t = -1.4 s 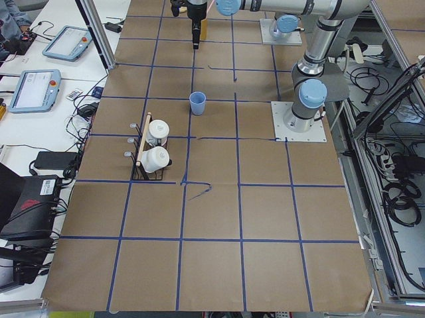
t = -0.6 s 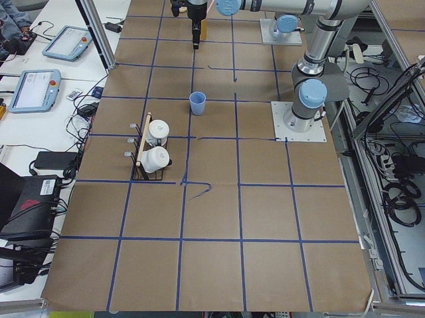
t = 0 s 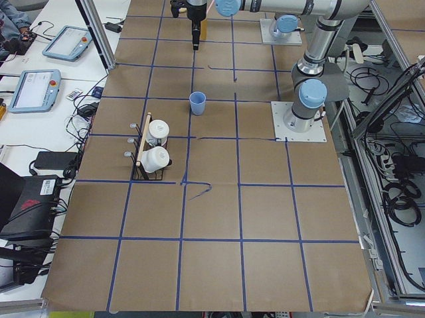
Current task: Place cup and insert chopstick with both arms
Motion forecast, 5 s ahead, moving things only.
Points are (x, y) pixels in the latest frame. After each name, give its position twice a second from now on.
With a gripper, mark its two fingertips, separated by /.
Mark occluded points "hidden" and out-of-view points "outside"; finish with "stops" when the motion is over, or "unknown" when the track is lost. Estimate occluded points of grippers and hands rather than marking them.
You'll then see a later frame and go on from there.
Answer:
blue plastic cup: (197, 103) (197, 103) (197, 103) (197, 103) (197, 103) (197, 103) (197, 103) (198, 102) (202, 89) (206, 77) (210, 66)
robot's left gripper: (196, 51)/(196, 38) (197, 53)/(197, 39) (197, 55)/(198, 42) (198, 75)/(200, 61) (199, 99)/(200, 86) (196, 106)/(198, 93) (198, 111)/(199, 99) (199, 112)/(199, 106) (199, 108)/(199, 107) (201, 89)/(201, 88) (213, 69)/(213, 68)
robot's right gripper: outside outside outside outside (203, 0)/outside (210, 10)/(209, 2) (214, 11)/(213, 3) (212, 10)/(212, 4) (212, 10)/(212, 5) (212, 8)/(212, 7) (210, 6)/(210, 5)

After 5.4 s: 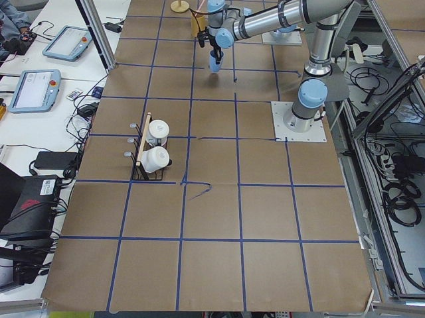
pink chopstick: (203, 2) (201, 1) (201, 1) hidden hidden hidden (216, 38) (218, 40) (220, 42) (223, 46) (225, 49)
robot's left gripper: (217, 65)/(217, 65) (219, 65)/(219, 65) (219, 65)/(219, 64) (219, 65)/(218, 62) (209, 57)/(208, 47) (198, 60)/(200, 48) (199, 57)/(202, 45) stops
robot's right gripper: outside outside outside outside outside (219, 4)/(219, 3) (226, 18)/(226, 18) (228, 31)/(228, 30) (229, 30)/(230, 29) (234, 27)/(234, 27) (235, 30)/(235, 29)

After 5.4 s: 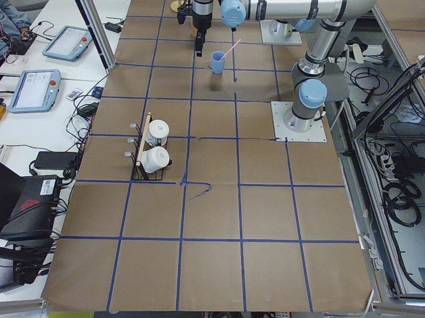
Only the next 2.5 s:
robot's right gripper: (235, 32)/(235, 28) (230, 29)/(231, 19) (216, 9)/outside outside outside outside

